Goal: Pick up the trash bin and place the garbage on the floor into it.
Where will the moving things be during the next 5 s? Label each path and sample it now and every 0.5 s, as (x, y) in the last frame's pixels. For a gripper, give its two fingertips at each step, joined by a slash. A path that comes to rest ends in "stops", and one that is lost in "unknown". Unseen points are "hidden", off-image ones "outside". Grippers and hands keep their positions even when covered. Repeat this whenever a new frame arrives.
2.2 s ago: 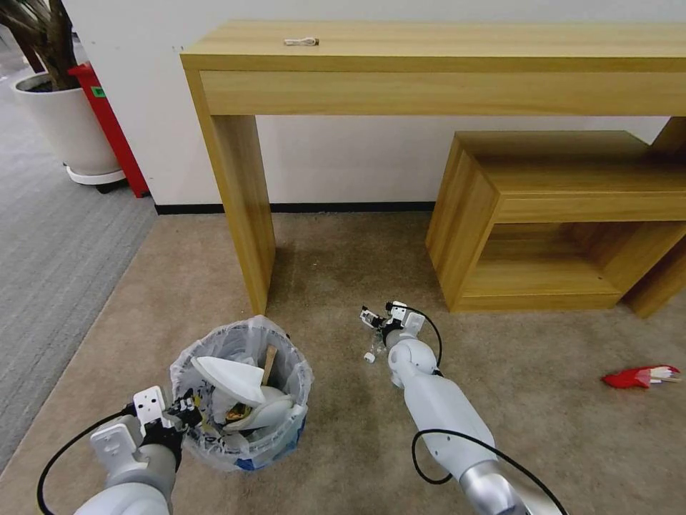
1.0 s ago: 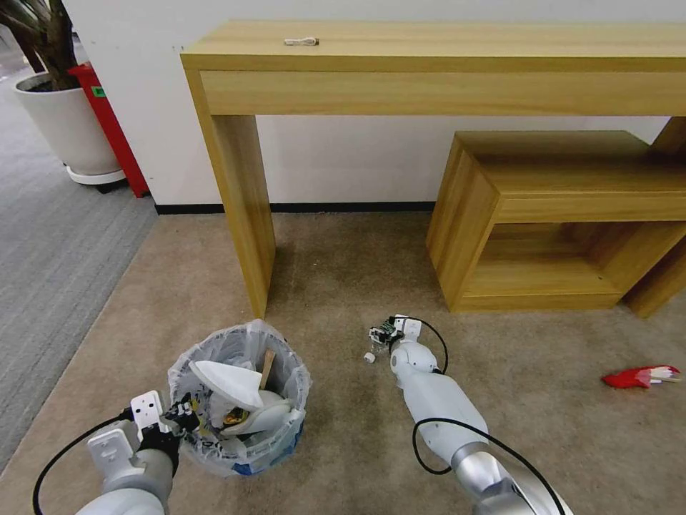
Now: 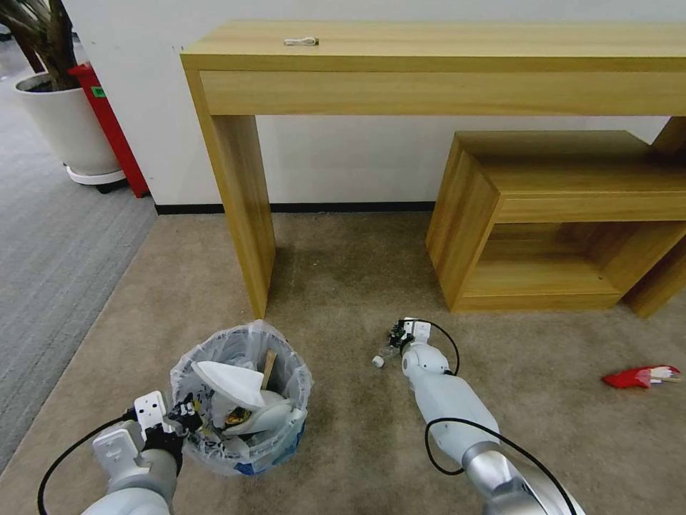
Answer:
blue trash bin with plastic liner: (242, 399) (240, 399) (248, 401) (251, 402) (253, 401) (251, 399) (251, 396) (247, 391) (241, 382) (231, 369) (233, 368)
clear plastic bottle with green label: (394, 342) (391, 333) (347, 264) (267, 317) (270, 321) (263, 341) (262, 364) (260, 365) (256, 355) (249, 343) (250, 343)
robot's left gripper: (191, 397)/(191, 397) (190, 397)/(191, 396) (198, 399)/(199, 399) (202, 399)/(202, 399) (204, 397)/(204, 397) (202, 395)/(203, 394) (204, 393)/(204, 393) (197, 390)/(198, 390) (191, 378)/(192, 378) (182, 367)/(183, 367) (181, 365)/(181, 365)
robot's right gripper: (403, 333)/(396, 332) (398, 320)/(397, 320) (359, 250)/(358, 250) (277, 289)/(276, 290) (272, 305)/(271, 306) (261, 335)/(260, 337) (276, 321)/(267, 353) (318, 267)/(289, 311) (485, 237)/(439, 240) (550, 277)/(495, 276) (529, 292)/(476, 292)

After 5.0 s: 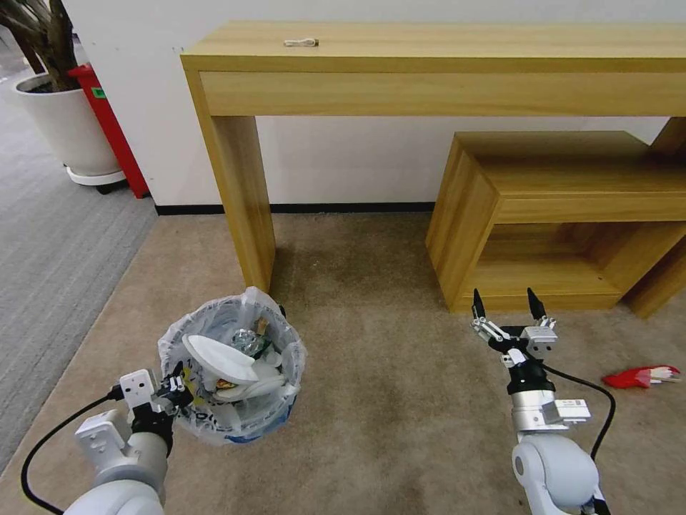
light blue face mask: hidden hidden (509, 486) (457, 448) (409, 426) (379, 422) (349, 419) (319, 415) (319, 415) (321, 415) (342, 415)
blue and white paper cup: hidden hidden hidden (574, 495) (502, 429) (468, 414) (435, 398) (402, 383) (402, 383) (404, 384) (426, 391)
crushed orange can: hidden hidden (668, 488) (591, 414) (511, 358) (473, 346) (435, 334) (397, 322) (397, 322) (398, 322) (424, 329)
robot's right gripper: (529, 292)/(476, 292) (528, 294)/(475, 294) (525, 295)/(473, 295) (525, 295)/(473, 296) (518, 295)/(467, 296) (518, 298)/(467, 299) (518, 299)/(466, 300) (518, 300)/(466, 301) (517, 299)/(466, 299) (515, 300)/(464, 300) (512, 303)/(462, 303)

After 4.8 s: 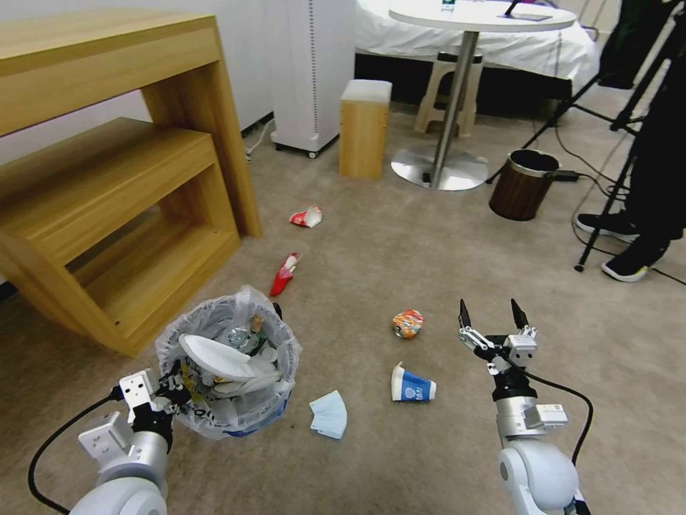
blue trash bin with plastic liner: (228, 365) (228, 366) (227, 367) (223, 369) (222, 370) (222, 370) (222, 370) (223, 370) (236, 385) (249, 400) (258, 412)
clear plastic bottle with green label: (244, 340) (244, 342) (243, 342) (239, 344) (238, 344) (239, 344) (238, 344) (239, 345) (250, 360) (262, 375) (271, 387)
light blue face mask: (329, 414) (360, 415) (360, 415) (360, 415) (360, 415) (360, 415) (360, 415) (359, 415) (333, 389) (307, 362) (284, 344)
blue and white paper cup: (412, 386) (447, 399) (448, 399) (449, 399) (449, 399) (449, 399) (449, 399) (449, 399) hidden hidden hidden
crushed orange can: (407, 324) (448, 336) stops
robot's left gripper: (178, 364)/(179, 364) (177, 365)/(178, 365) (176, 365)/(177, 365) (171, 369)/(171, 369) (170, 367)/(171, 367) (171, 369)/(171, 369) (171, 369)/(171, 369) (172, 370)/(173, 369) (175, 376)/(175, 376) (197, 411)/(198, 411) (209, 402)/(210, 402)
robot's right gripper: (512, 302)/(462, 302) (505, 308)/(455, 308) (466, 345)/(422, 348) (415, 387)/(378, 387) (396, 397)/(361, 395) (386, 412)/(351, 411) (377, 415)/(359, 415) (369, 412)/(368, 412) (350, 350)/(349, 350) (313, 333)/(313, 334) (304, 342)/(303, 344)

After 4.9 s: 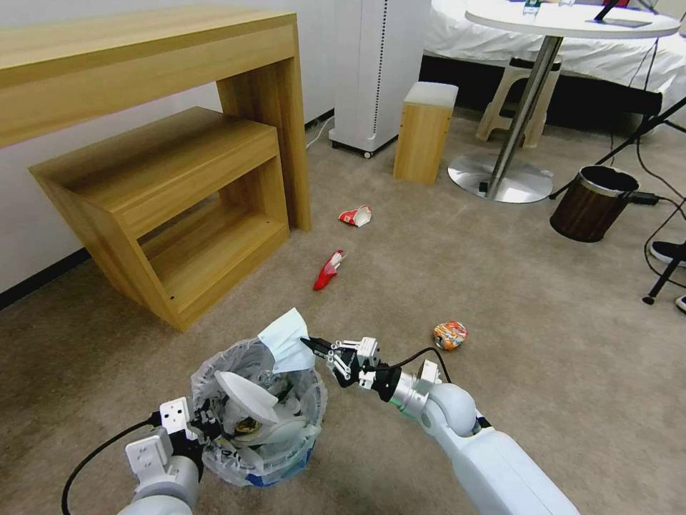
blue trash bin with plastic liner: (259, 412) (253, 410) (246, 406) (241, 397) (243, 396) (241, 396) (239, 398) (239, 400) (239, 400) (240, 400) (247, 405)
light blue face mask: (286, 341) (274, 357) (263, 367) (258, 359) (261, 358) (259, 358) (257, 360) (257, 362) (258, 363) (258, 363) (265, 368)
blue and white paper cup: hidden hidden (449, 399) (449, 399) (449, 399) (449, 399) (449, 399) (449, 399) (447, 393) (443, 384) (403, 338)
robot's left gripper: (208, 403)/(208, 403) (212, 399)/(213, 398) (193, 399)/(193, 399) (195, 391)/(195, 391) (193, 391)/(194, 391) (190, 390)/(191, 389) (186, 393)/(187, 393) (188, 396)/(188, 396) (189, 396)/(189, 396) (189, 396)/(190, 396) (193, 401)/(194, 401)
robot's right gripper: (304, 340)/(304, 340) (306, 344)/(295, 365) (385, 287)/(350, 310) (458, 315)/(417, 329) (477, 330)/(433, 343) (479, 352)/(447, 376) (463, 374)/(444, 404) (469, 381)/(451, 407) (465, 387)/(452, 401) (457, 388)/(457, 389) (416, 344)/(416, 344)

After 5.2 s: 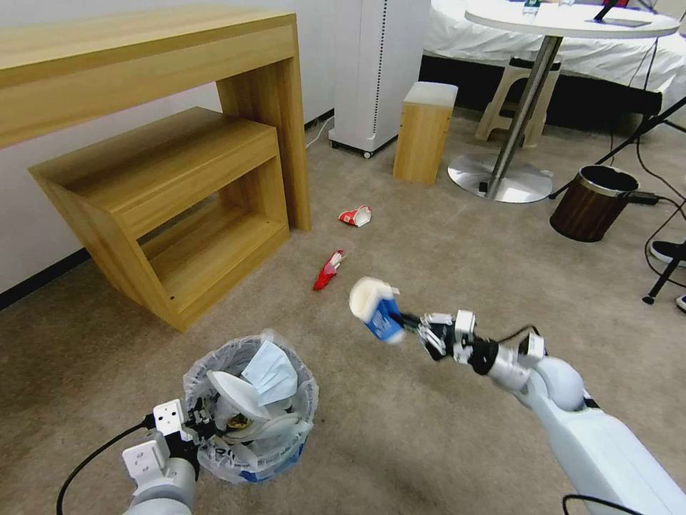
blue trash bin with plastic liner: (251, 409) (267, 399) (266, 397) (254, 404) (242, 411) (243, 416) (251, 416) stops
light blue face mask: (270, 372) (286, 365) (285, 363) (275, 368) (265, 373) (268, 376) (277, 375) stops
blue and white paper cup: (377, 310) (273, 325) (268, 358) (259, 362) (251, 365) (253, 366) (258, 365) stops
crushed orange can: (449, 336) (449, 336) (449, 336) (449, 336) (449, 336) (449, 336) (449, 336) (449, 336) (457, 362) (468, 394) (476, 420)
robot's left gripper: (202, 402)/(203, 402) (216, 390)/(216, 390) (217, 390)/(217, 390) (211, 392)/(212, 391) (191, 398)/(192, 398) (191, 412)/(192, 412) (196, 414)/(197, 414) stops
robot's right gripper: (381, 306)/(381, 306) (292, 330)/(292, 330) (284, 361)/(284, 361) (304, 343)/(297, 361) (373, 269)/(344, 294) (489, 270)/(444, 288) (508, 291)/(459, 305) (508, 295)/(460, 307) (501, 295)/(454, 307) (501, 304)/(453, 317) (496, 353)/(456, 371)

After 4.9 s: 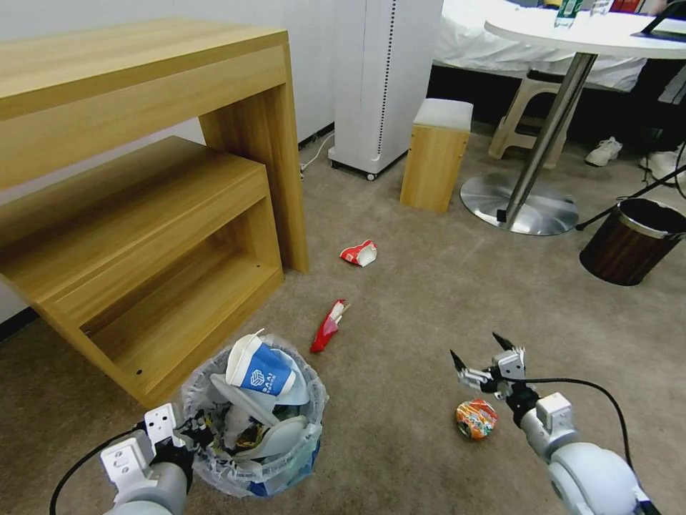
blue trash bin with plastic liner: (254, 417) (251, 420) (250, 422) (251, 421) (250, 419) (250, 418) (262, 418) (278, 413) (285, 412) (281, 411) (272, 407)
light blue face mask: (281, 377) (278, 379) (277, 381) (276, 380) (276, 378) (275, 378) (287, 380) (302, 377) (309, 376) (305, 375) (297, 371)
blue and white paper cup: (259, 367) (257, 370) (257, 371) (257, 370) (256, 368) (256, 368) (268, 371) (280, 367) (287, 366) (283, 365) (274, 361)
crushed orange can: (476, 420) (476, 420) (476, 420) (477, 418) (482, 413) (465, 396) (363, 372) (287, 401) (269, 429) (267, 433) (255, 427)
robot's left gripper: (203, 414)/(203, 414) (198, 419)/(199, 419) (198, 419)/(199, 419) (196, 419)/(196, 418) (198, 416)/(198, 416) (198, 416)/(198, 416) (212, 418)/(212, 417) (234, 407)/(235, 407) (236, 407)/(236, 406) (232, 408)/(233, 408) (221, 404)/(222, 404)
robot's right gripper: (490, 324)/(447, 341) (485, 399)/(450, 419) (486, 417)/(458, 442) (489, 421)/(466, 439) (484, 420)/(478, 425) (473, 414)/(471, 416) (366, 384)/(365, 388) (288, 412)/(288, 417) (295, 451)/(296, 456) (301, 429)/(304, 462) (357, 299)/(332, 336)

